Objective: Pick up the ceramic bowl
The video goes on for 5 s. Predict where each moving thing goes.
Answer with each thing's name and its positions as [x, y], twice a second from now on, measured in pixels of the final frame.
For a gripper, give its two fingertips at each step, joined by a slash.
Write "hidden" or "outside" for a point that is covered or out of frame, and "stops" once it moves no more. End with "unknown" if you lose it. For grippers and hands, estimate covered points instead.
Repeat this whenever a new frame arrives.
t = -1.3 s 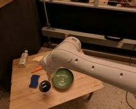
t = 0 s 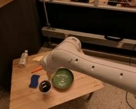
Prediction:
robot's right gripper: [48, 78]/[33, 62] [48, 78]/[33, 62] [48, 78]/[33, 62] [59, 79]/[46, 66] [59, 79]/[46, 67] [66, 72]/[52, 64] [69, 66]/[55, 60] [70, 68]/[56, 63] [77, 73]/[64, 70] [77, 76]/[66, 73] [76, 79]/[67, 77]

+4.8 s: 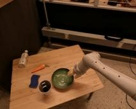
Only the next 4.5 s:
green ceramic bowl: [63, 79] [63, 79] [63, 79] [63, 79] [63, 79] [63, 79] [63, 78] [63, 72] [64, 67] [65, 63]
robot's right gripper: [75, 78]/[67, 76] [77, 80]/[68, 79] [77, 82]/[68, 80] [76, 83]/[67, 80] [75, 83]/[66, 80] [74, 82]/[65, 80] [72, 83]/[64, 81] [71, 81]/[67, 80] [74, 73]/[70, 70] [75, 69]/[73, 66]

